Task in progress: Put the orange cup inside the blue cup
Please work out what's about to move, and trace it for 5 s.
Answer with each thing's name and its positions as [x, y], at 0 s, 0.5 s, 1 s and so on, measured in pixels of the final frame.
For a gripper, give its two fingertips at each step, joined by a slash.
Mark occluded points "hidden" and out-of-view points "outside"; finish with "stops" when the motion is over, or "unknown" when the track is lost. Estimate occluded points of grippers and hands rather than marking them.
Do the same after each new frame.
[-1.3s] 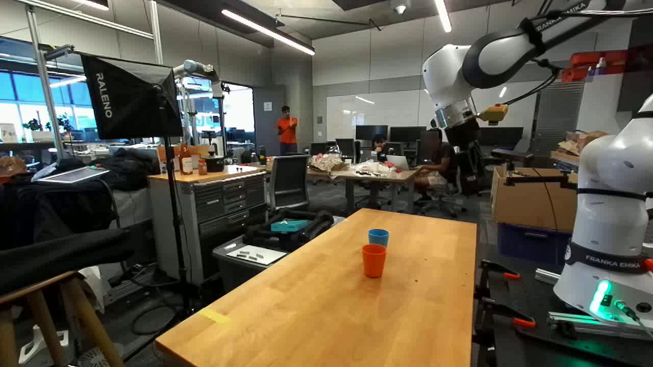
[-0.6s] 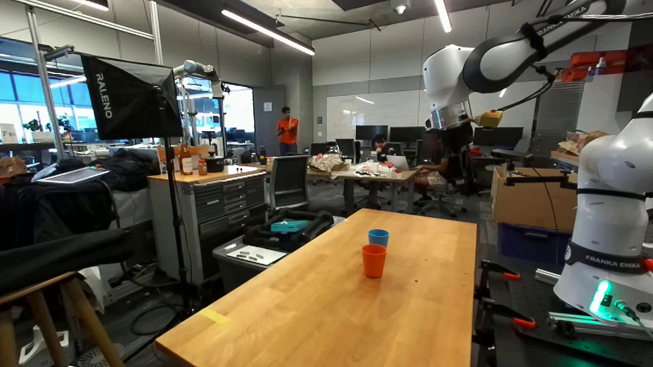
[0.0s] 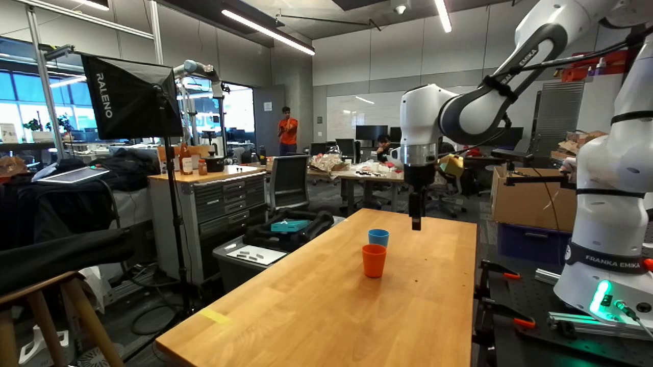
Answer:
orange cup: [373, 261] [373, 261] [373, 261] [370, 258] [366, 255] [361, 242] [359, 219] [370, 212] [378, 215] [380, 229] [380, 238]
gripper: [421, 216]/[417, 229] [393, 234]/[388, 249] [375, 252]/[369, 267] [365, 267]/[361, 277] [360, 264]/[359, 266] [356, 249]/[355, 249] [355, 222]/[354, 223] [365, 213]/[364, 214] [373, 219]/[373, 220] [377, 221]/[374, 224] [377, 216]/[368, 226]

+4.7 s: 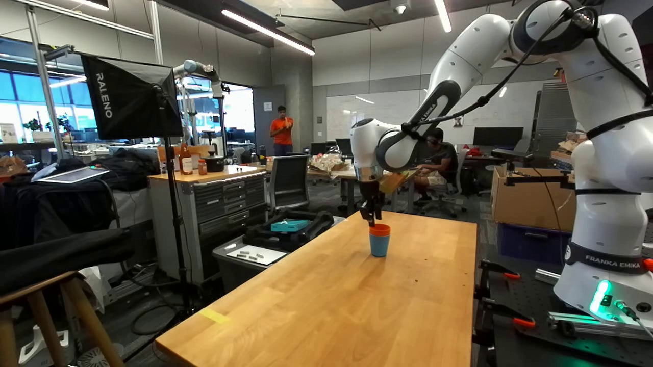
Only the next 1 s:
gripper: [378, 219]/[373, 226] [372, 215]/[360, 226] [362, 211]/[350, 219]

